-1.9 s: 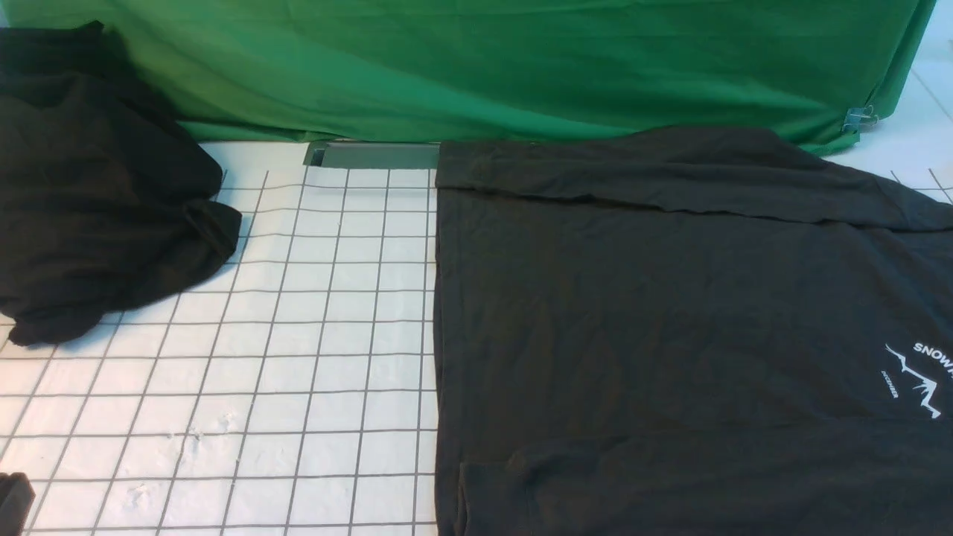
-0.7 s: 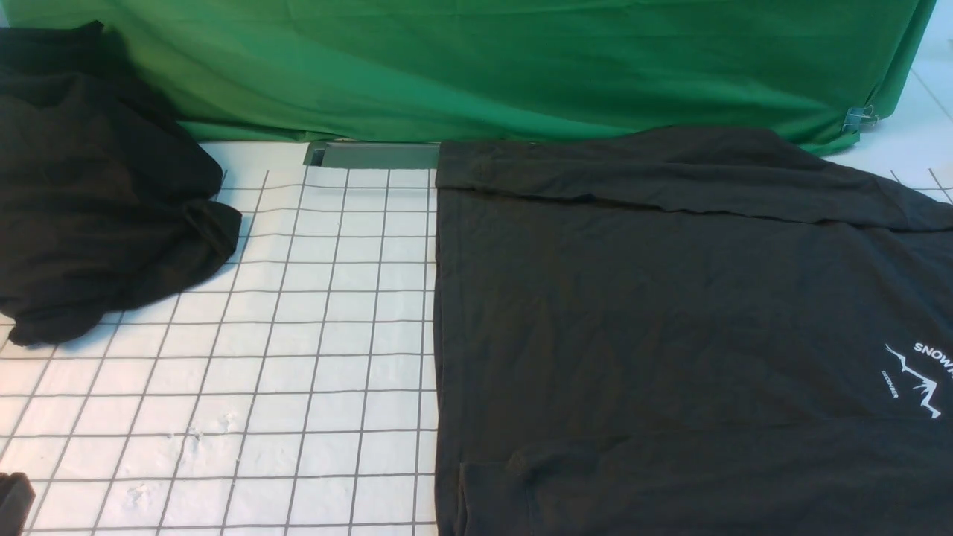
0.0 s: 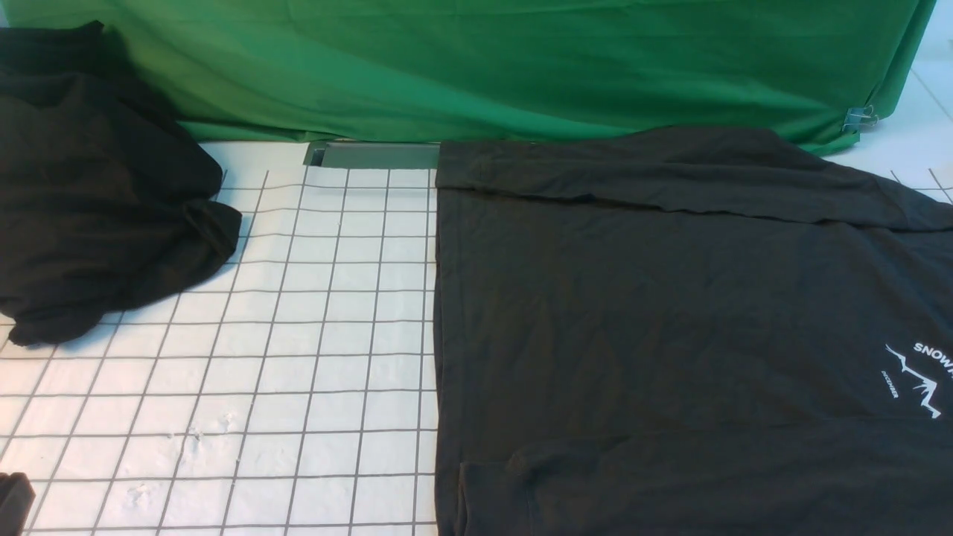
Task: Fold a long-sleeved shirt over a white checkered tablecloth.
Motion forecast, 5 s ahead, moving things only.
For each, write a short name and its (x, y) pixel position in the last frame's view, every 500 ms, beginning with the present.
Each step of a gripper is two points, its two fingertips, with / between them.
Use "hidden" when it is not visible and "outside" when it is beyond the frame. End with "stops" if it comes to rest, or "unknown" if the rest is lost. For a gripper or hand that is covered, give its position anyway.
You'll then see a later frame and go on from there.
robot's left gripper: (15, 487)/(19, 487) (40, 486)/(43, 485) (66, 463)/(66, 461) (52, 279)/(55, 278) (367, 408)/(369, 408) (450, 478)/(481, 485) (454, 468)/(491, 476) (471, 476)/(477, 477) (519, 350)/(521, 350) (499, 205)/(502, 205) (456, 155)/(493, 136)

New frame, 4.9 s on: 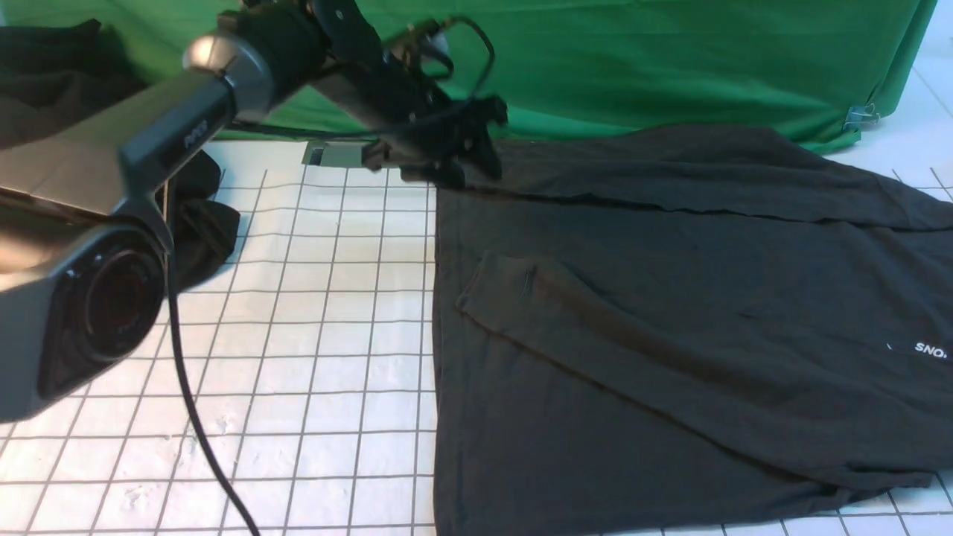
robot's left gripper: (466, 181)/(497, 170) (468, 172)/(490, 135) (470, 187)/(484, 147) (472, 187)/(476, 149) (474, 194)/(477, 162) (473, 163)/(474, 162) (479, 146)/(480, 145) (484, 284)/(486, 283) (436, 344)/(490, 326) (357, 466)/(425, 459) (432, 533)/(486, 529)

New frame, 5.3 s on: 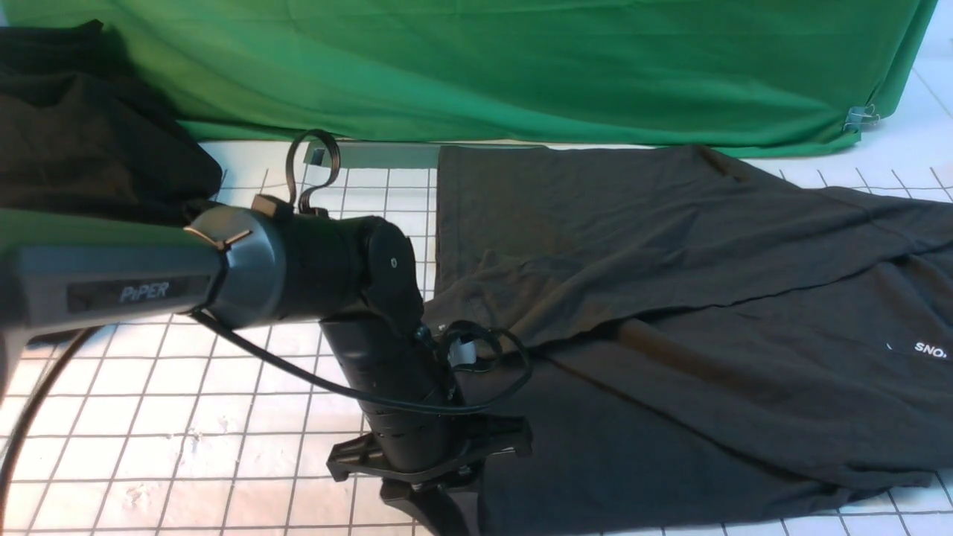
dark long-sleeved shirt: (685, 339) (655, 355) (630, 368) (608, 378) (608, 378) (608, 378) (602, 383) (611, 373) (615, 354) (602, 310) (600, 299)
robot's left gripper: (449, 531)/(480, 528) (384, 467)/(387, 466) outside outside outside outside outside outside (332, 254)/(335, 253) (343, 175)/(345, 174) (345, 203)/(349, 201)
robot's right gripper: outside outside outside outside outside outside outside outside (818, 341)/(821, 340) (713, 198)/(716, 197) (670, 210)/(693, 202)

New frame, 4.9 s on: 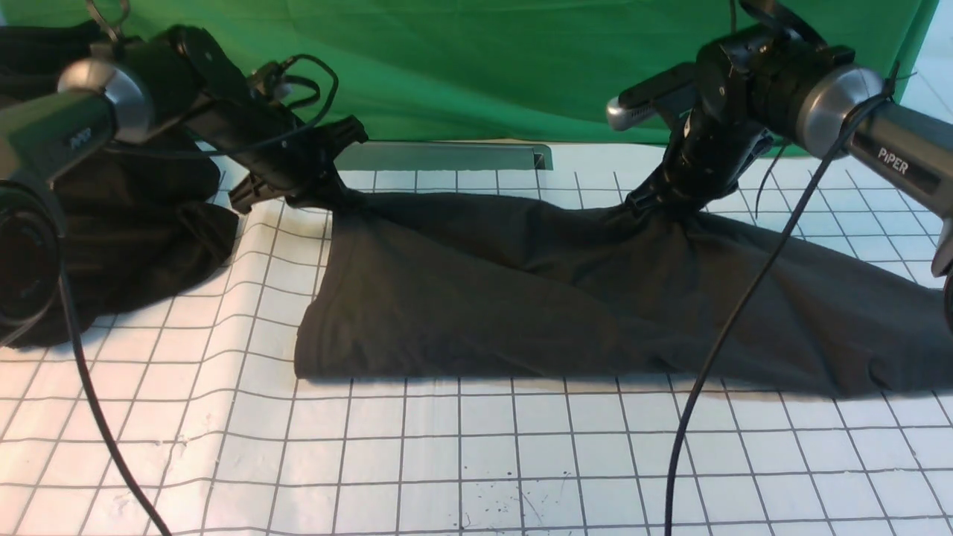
dark long-sleeved shirt: (600, 299) (600, 299) (600, 299) (600, 299) (600, 299) (655, 296) (697, 277) (632, 296) (606, 304) stops
robot's left gripper: (345, 201)/(347, 200) (308, 158)/(343, 136) (293, 95)/(341, 72) (318, 98)/(366, 78) (325, 99)/(374, 79) (330, 44)/(379, 21) (259, 1)/outside (245, 1)/outside (246, 1)/outside (269, 77)/(303, 64) (308, 317)/(308, 317)
robot's right gripper: (673, 212)/(685, 206) (731, 144)/(781, 130) outside outside (917, 346)/outside outside outside (580, 162)/(588, 161) (454, 245)/(506, 239) (658, 99)/(669, 95) (888, 331)/(896, 330)

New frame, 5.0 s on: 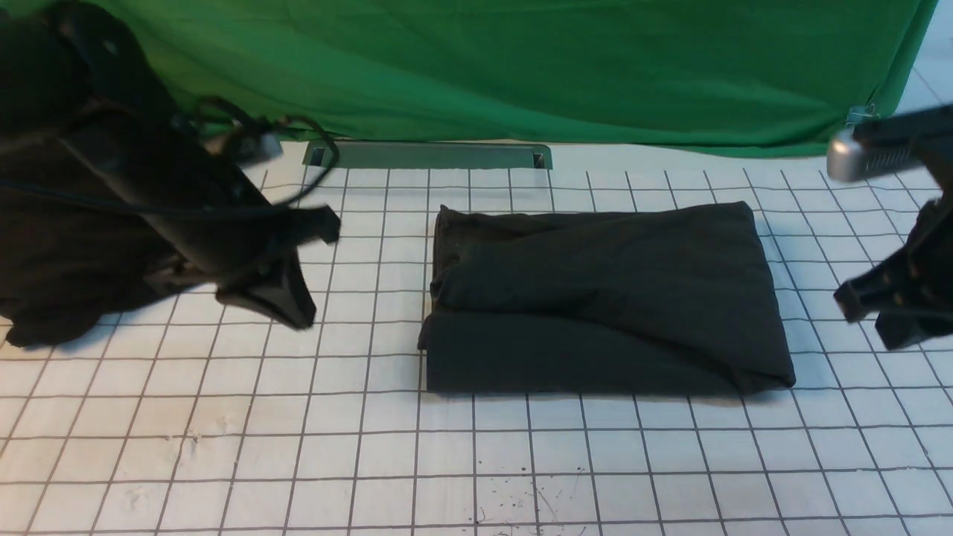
dark long-sleeved shirt: (606, 304) (606, 304) (606, 304) (608, 305) (612, 308) (615, 319) (618, 367) (617, 381) stops
robot's left gripper: (308, 317)/(308, 317) (393, 340)/(431, 336) (421, 377)/(476, 366) (467, 374)/(478, 371) (472, 372)/(473, 371) (465, 379)/(467, 378) (453, 434)/(455, 434) (415, 428)/(461, 428) (363, 321)/(433, 328) (399, 281)/(400, 281) (402, 268)/(402, 268)
robot's right gripper: (888, 331)/(896, 330) (767, 395)/(825, 383) (729, 404)/(784, 392) (739, 408)/(794, 395) (743, 392)/(786, 381) (803, 400)/(804, 399) (821, 488)/(827, 486) (801, 455)/(865, 439) outside outside outside

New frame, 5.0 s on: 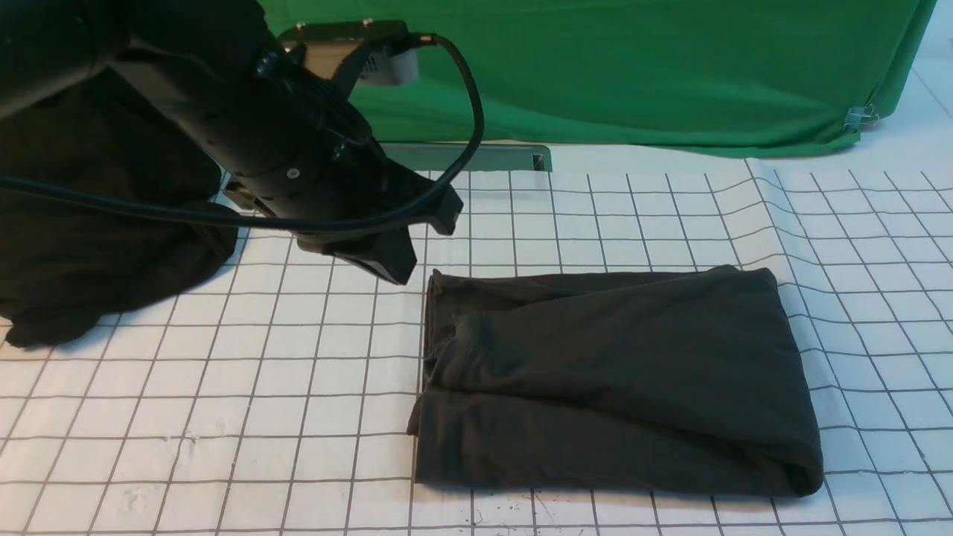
robot's left gripper: (402, 268)/(402, 268) (404, 261)/(405, 261) (404, 258)/(405, 258) (399, 254)/(400, 254) (310, 200)/(311, 201) (76, 188)/(77, 189) (138, 365)/(141, 366) (81, 402)/(85, 402) outside (21, 489)/(25, 489) (22, 490)/(25, 490)

